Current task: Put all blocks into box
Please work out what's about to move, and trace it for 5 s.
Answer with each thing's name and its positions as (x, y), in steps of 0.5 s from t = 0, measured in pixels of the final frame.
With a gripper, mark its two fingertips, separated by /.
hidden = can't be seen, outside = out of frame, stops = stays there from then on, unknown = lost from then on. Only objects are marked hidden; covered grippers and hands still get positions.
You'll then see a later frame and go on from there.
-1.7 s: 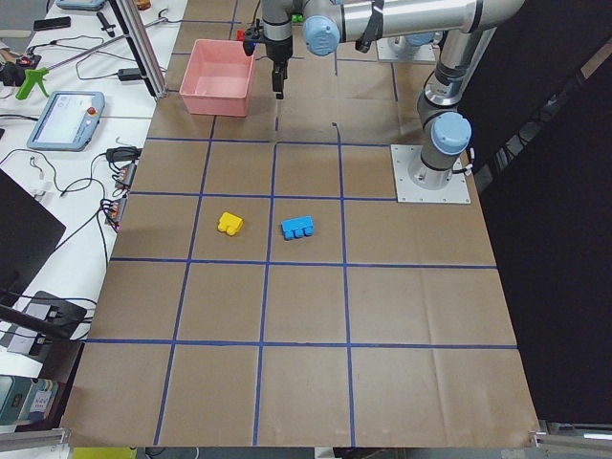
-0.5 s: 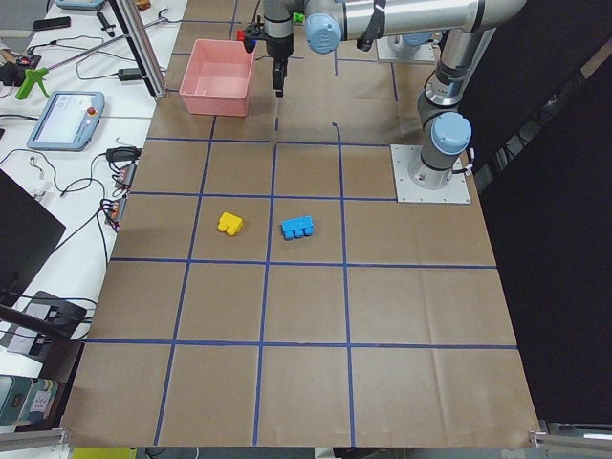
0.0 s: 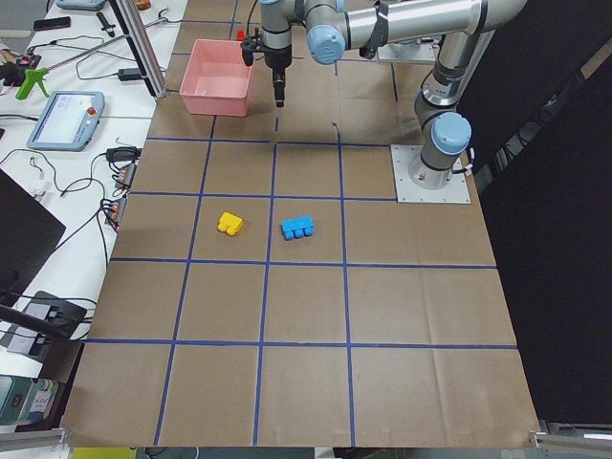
blue block: (297, 228) (297, 228) (297, 228) (297, 228) (297, 228) (297, 228) (297, 227) (296, 226) (289, 218) (274, 195) (242, 140)
robot's left gripper: (280, 107)/(280, 88) (289, 156)/(278, 136) (293, 203)/(284, 184) (292, 234)/(284, 211) (285, 240)/(278, 216) (293, 238)/(285, 215) (299, 239)/(291, 217) (296, 238)/(291, 222) (296, 236)/(290, 222) (279, 210)/(273, 196) (245, 149)/(236, 135)
robot's right gripper: outside outside outside (296, 12)/(291, 2) (298, 20)/(293, 11) (301, 23)/(297, 14) (301, 23)/(297, 16) (298, 21)/(295, 15) (288, 4)/outside outside outside

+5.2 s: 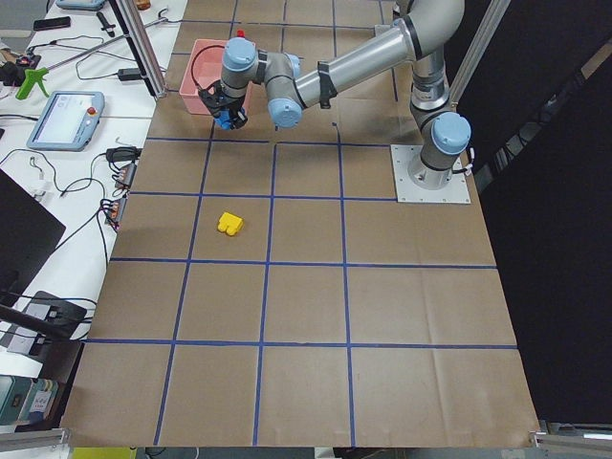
blue block: (229, 118) (211, 81) hidden hidden hidden hidden hidden (218, 87) stops
robot's left gripper: (232, 126)/(222, 113) (216, 87)/(204, 76) (222, 77)/(209, 67) (226, 81)/(210, 65) (220, 121)/(211, 101) (230, 175)/(233, 155) (233, 218)/(245, 198) (227, 227)/(242, 209) (224, 229)/(240, 211) stops
robot's right gripper: outside outside outside outside outside (230, 31)/(233, 23) (231, 60)/(233, 51) (226, 61)/(229, 47) (228, 36)/(232, 22) (231, 5)/outside (237, 12)/outside

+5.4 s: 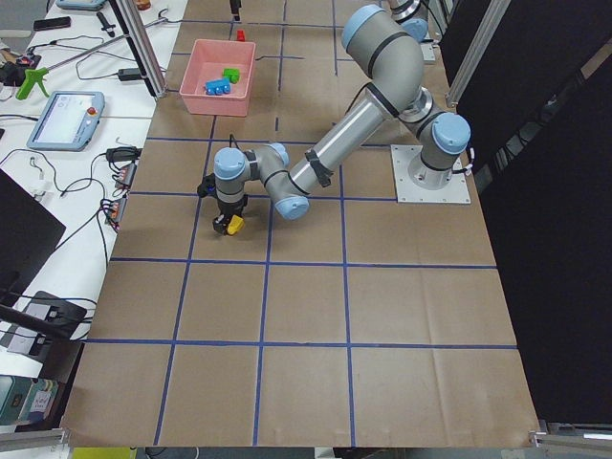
yellow block: (232, 225) (232, 210) (230, 184) (220, 124) (212, 75) hidden hidden hidden hidden hidden hidden
red block: (241, 36) (241, 36) (241, 36) hidden hidden hidden hidden hidden hidden (225, 15) (222, 41)
robot's left gripper: (225, 233)/(239, 216) (227, 230)/(237, 217) (226, 196)/(231, 181) (225, 127)/(223, 113) (217, 81)/(209, 68) (222, 79)/(210, 63) (217, 91)/(208, 72) (214, 115)/(214, 98) (257, 119)/(258, 101) (278, 101)/(276, 80) (279, 105)/(279, 87)
robot's right gripper: (239, 21)/(241, 9) (240, 32)/(240, 20) (242, 39)/(241, 27) (242, 43)/(241, 32) (243, 44)/(242, 35) (242, 43)/(242, 38) (242, 41)/(241, 38) (240, 38)/(240, 37) (234, 27)/(234, 25) (227, 14)/(227, 13) (220, 39)/(222, 38)

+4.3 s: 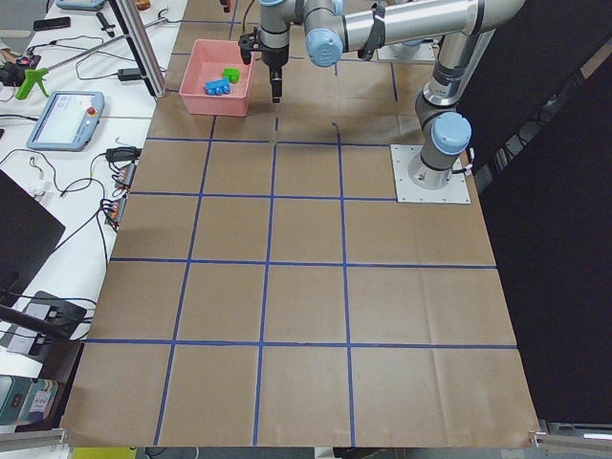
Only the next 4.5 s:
red block: (227, 7) (223, 32) (219, 58) (216, 73) stops
robot's right gripper: (229, 15)/(229, 13) (222, 28)/(223, 27) (221, 65)/(222, 63) (218, 70)/(225, 64) (221, 44)/(231, 32) (235, 9)/outside outside outside outside outside

